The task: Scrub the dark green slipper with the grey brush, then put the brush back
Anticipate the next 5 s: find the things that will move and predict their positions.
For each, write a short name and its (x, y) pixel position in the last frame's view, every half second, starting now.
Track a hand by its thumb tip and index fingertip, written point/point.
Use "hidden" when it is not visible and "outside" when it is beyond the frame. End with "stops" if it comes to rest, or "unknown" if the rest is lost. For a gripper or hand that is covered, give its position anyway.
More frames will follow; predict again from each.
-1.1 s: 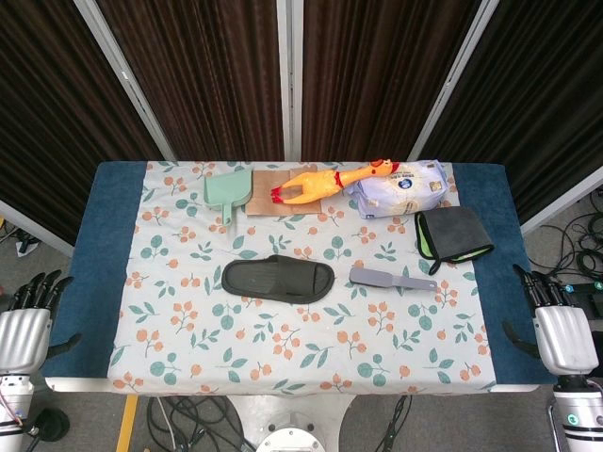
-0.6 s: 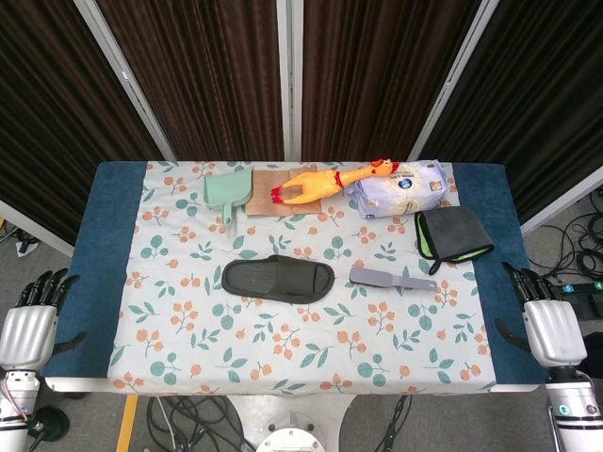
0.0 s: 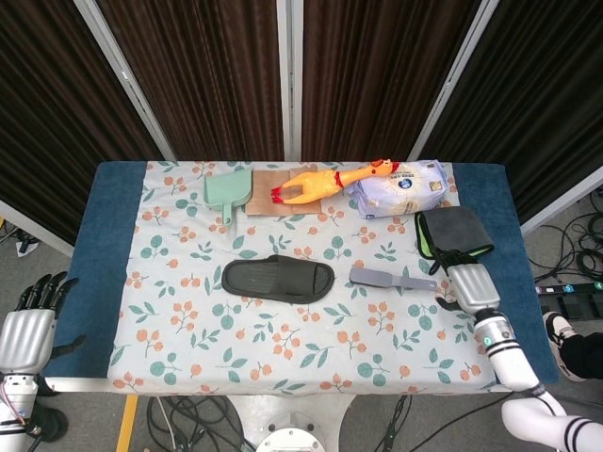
grey brush: (391, 280) (391, 280) (391, 280) (391, 281) (390, 283) (390, 282) (385, 268) (371, 254) (351, 266) (336, 270) (316, 283)
left robot hand: (85, 336)/(78, 279) (84, 335)/(78, 278) (83, 336)/(76, 279) (81, 338)/(74, 281) (80, 339)/(72, 282) (80, 339)/(71, 282) (103, 322)/(101, 264) (197, 300)/(215, 246) (244, 298)/(269, 246) (255, 301)/(277, 255) (257, 301)/(279, 261)
right robot hand: (436, 299)/(430, 247) (413, 289)/(401, 246) (405, 289)/(396, 260) (404, 296)/(400, 273) (402, 302)/(400, 277) (398, 298)/(400, 278) (400, 280)/(400, 264) (394, 266)/(388, 248) (375, 274)/(368, 255) (360, 277)/(351, 258) (339, 288)/(326, 269)

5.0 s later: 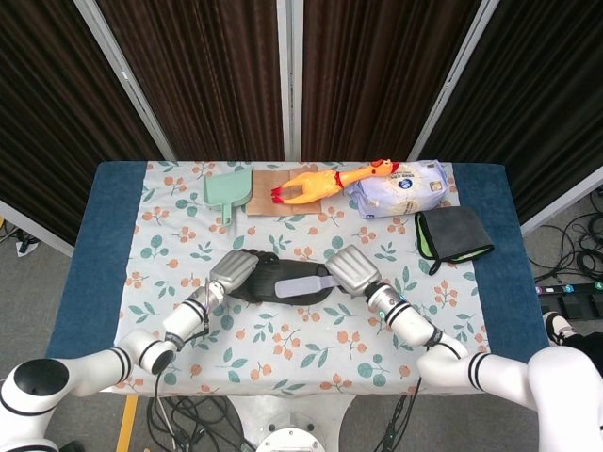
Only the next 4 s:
grey brush: (316, 283) (326, 281) (327, 281) (322, 282) (314, 285) (351, 274) (384, 269) (387, 276) (386, 274)
left robot hand: (257, 301)/(279, 261) (257, 301)/(279, 261) (256, 301)/(279, 262) (255, 301)/(278, 262) (255, 301)/(277, 261) (254, 299)/(278, 258) (247, 292)/(274, 239) (208, 279)/(219, 220) (119, 291)/(112, 230)
right robot hand: (339, 288)/(326, 269) (347, 285)/(336, 267) (349, 285)/(338, 267) (343, 286)/(332, 268) (335, 287)/(323, 270) (372, 280)/(362, 262) (405, 280)/(398, 261) (414, 287)/(409, 265) (467, 287)/(466, 241)

